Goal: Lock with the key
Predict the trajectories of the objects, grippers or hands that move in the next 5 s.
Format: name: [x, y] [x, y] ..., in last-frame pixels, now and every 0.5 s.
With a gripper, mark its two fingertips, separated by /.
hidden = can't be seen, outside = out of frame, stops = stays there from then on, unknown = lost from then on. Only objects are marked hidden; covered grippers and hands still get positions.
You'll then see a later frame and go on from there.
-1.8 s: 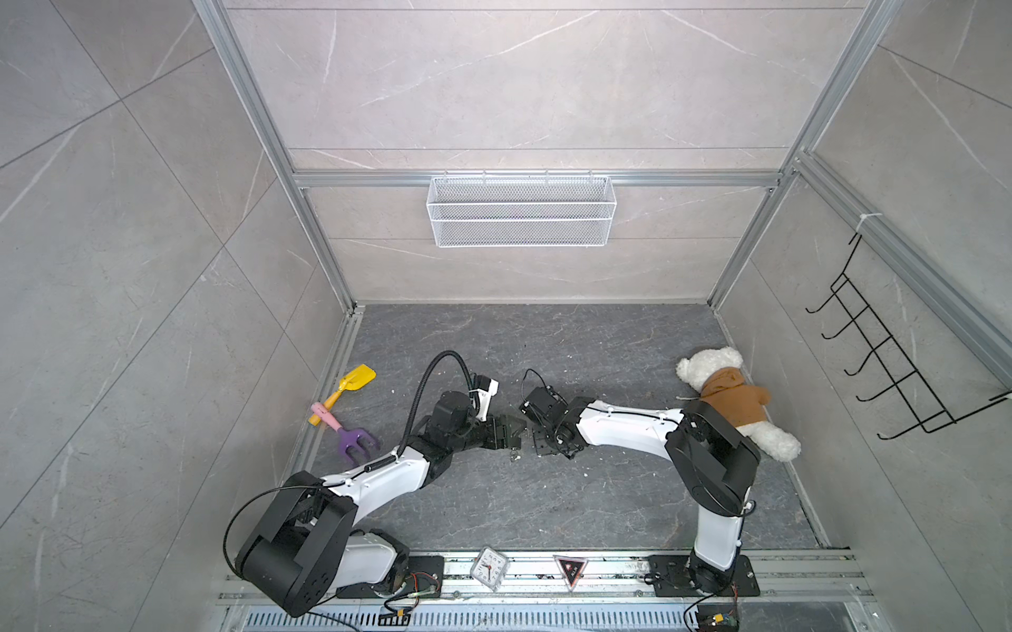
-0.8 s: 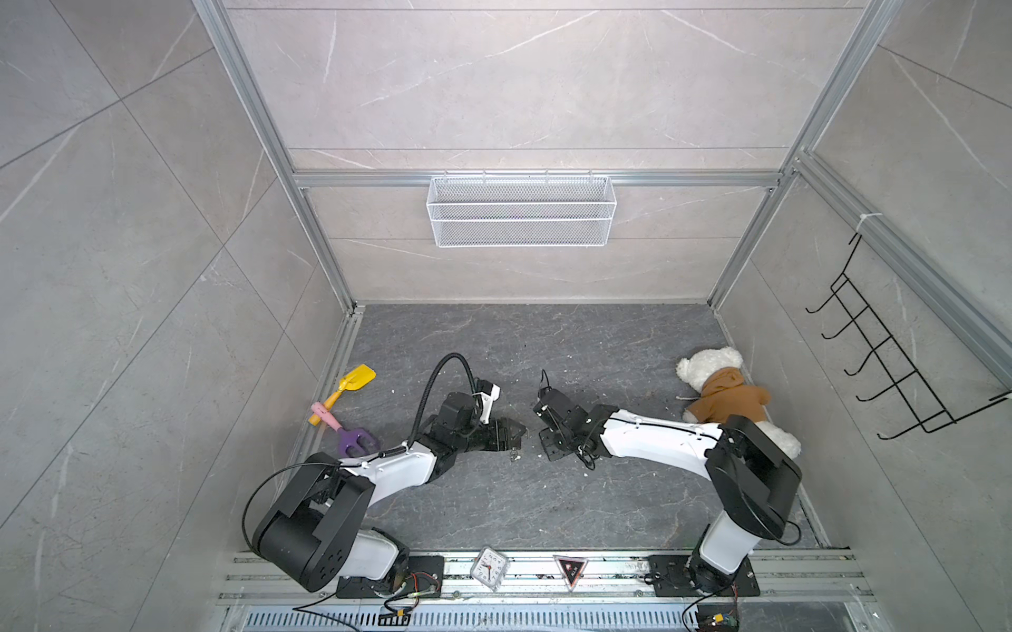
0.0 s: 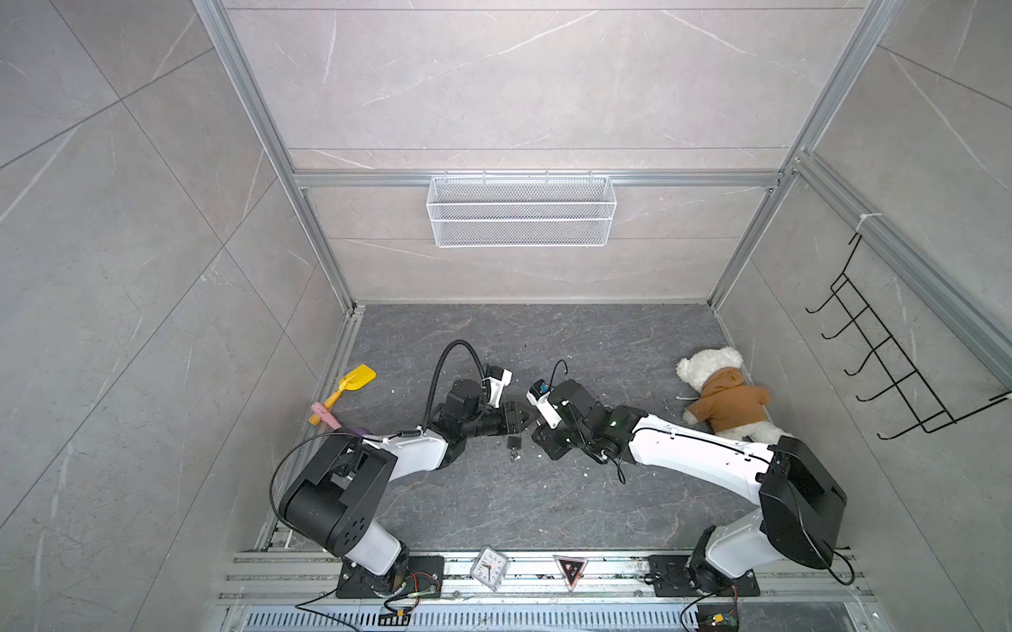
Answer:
left gripper: [530, 412]/[528, 428] [536, 412]/[534, 427] [541, 412]/[539, 423] [536, 407]/[534, 415] [518, 381]/[515, 388] [508, 374]/[504, 382] [507, 374]/[504, 382] [507, 373]/[503, 382] [506, 373]/[503, 382] [507, 372]/[504, 381] [503, 362]/[511, 380]
right gripper: [534, 436]/[541, 441] [533, 434]/[539, 439] [531, 434]/[538, 439] [535, 424]/[543, 426] [550, 398]/[563, 390] [533, 389]/[547, 374] [528, 389]/[540, 376] [523, 389]/[533, 378] [519, 389]/[527, 379] [517, 389]/[524, 382] [527, 381]/[534, 375]

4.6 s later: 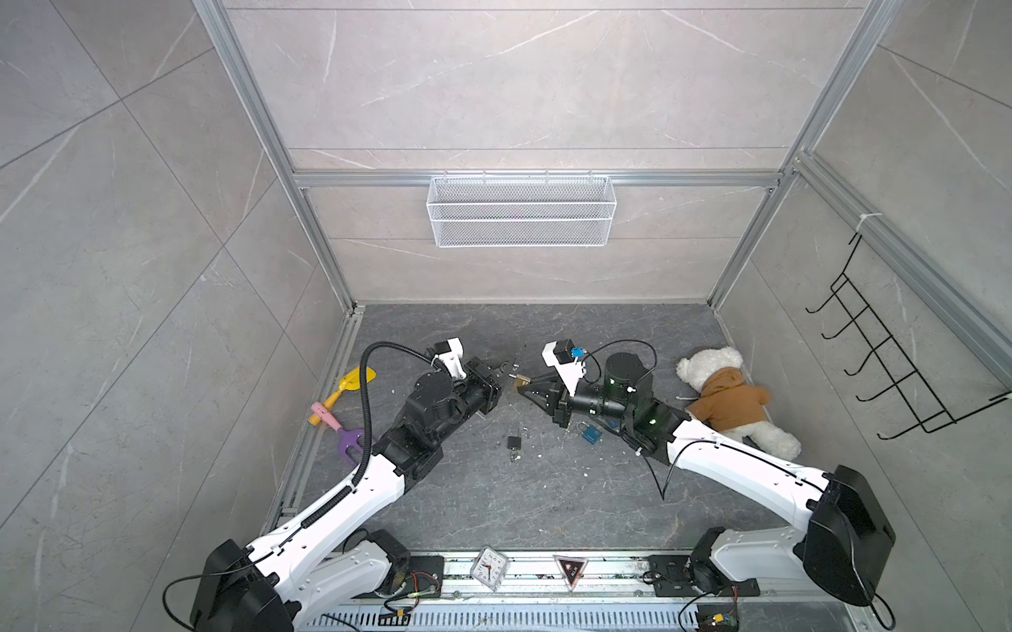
brass padlock: [519, 379] [533, 367] [548, 392] [553, 402] [557, 395] [560, 395] stops
left gripper: [508, 371]/[504, 381] [501, 360]/[512, 379] [527, 373]/[528, 396] [544, 378]/[543, 400] [547, 381]/[546, 398] [549, 382]/[546, 397] stops
right gripper: [517, 389]/[523, 382] [530, 379]/[536, 373] [548, 400]/[552, 393] [553, 409]/[556, 403] [557, 403]/[560, 397] [560, 403]/[563, 397] stops

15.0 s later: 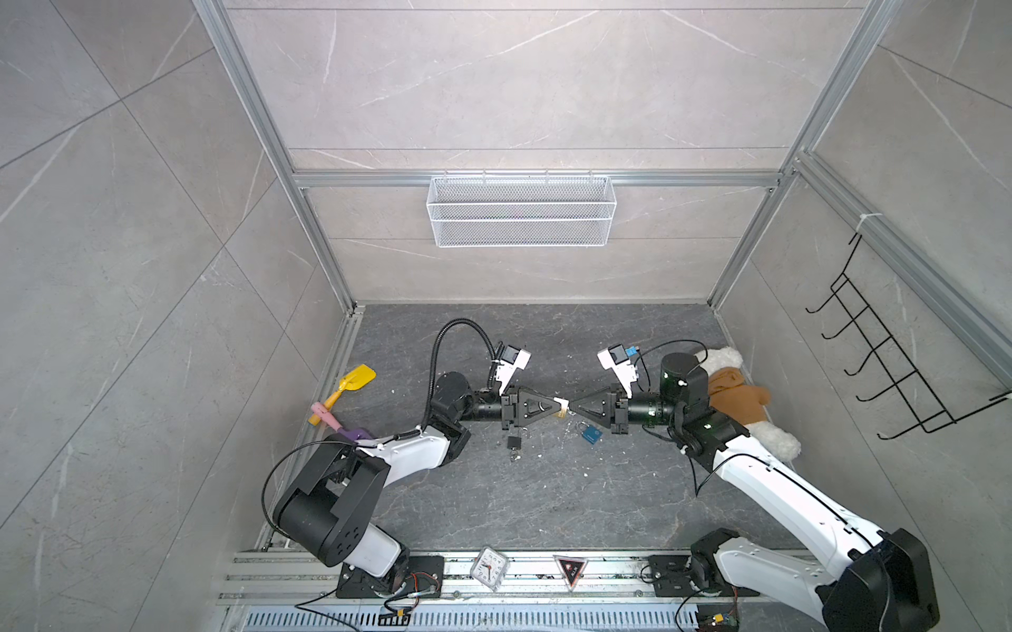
brass padlock: [560, 408] [552, 400] [548, 408] [551, 434] [550, 449] [551, 447] [552, 443] [553, 441] [553, 441] [553, 441] hidden
left gripper: [561, 403]/[561, 409] [554, 396]/[554, 402] [552, 404]/[550, 410] [557, 429]/[552, 434] [557, 444]/[549, 447] [562, 442]/[552, 444] [568, 437]/[556, 439] [560, 419]/[553, 423] [537, 389]/[529, 402] [506, 423]/[501, 444] [493, 427]/[490, 448]
right gripper: [568, 408]/[569, 403] [572, 409]/[574, 404] [576, 411]/[577, 406] [576, 414]/[577, 409] [571, 422]/[573, 417] [570, 428]/[572, 423] [569, 435]/[571, 429] [564, 430]/[568, 425] [563, 427]/[565, 420] [547, 434]/[549, 423] [522, 446]/[532, 442]

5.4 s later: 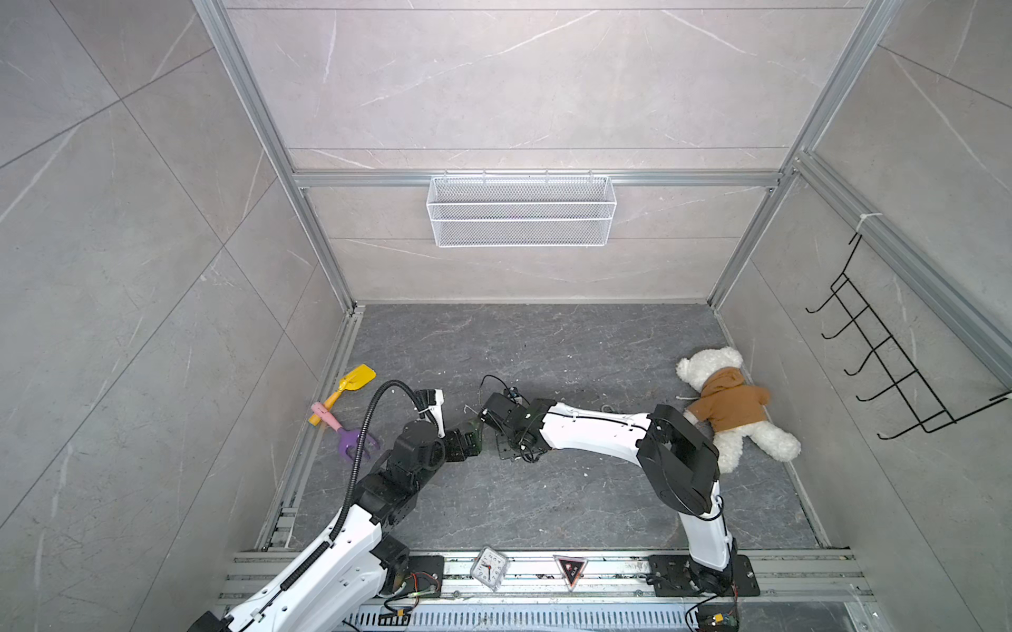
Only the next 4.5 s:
left gripper: [482, 430]/[481, 452] [480, 430]/[478, 452] [478, 431]/[476, 452] [482, 434]/[481, 455] [486, 432]/[483, 454] [493, 426]/[489, 451] [513, 406]/[508, 428] [522, 405]/[519, 424] [520, 405]/[518, 418] [518, 393]/[513, 403]
right gripper: [501, 455]/[519, 457] [499, 454]/[517, 457] [497, 452]/[516, 456] [496, 452]/[516, 455] [504, 458]/[516, 457] [518, 454]/[525, 455] [519, 434]/[526, 438] [515, 428]/[521, 433] [512, 425]/[518, 430] [531, 412]/[542, 406]

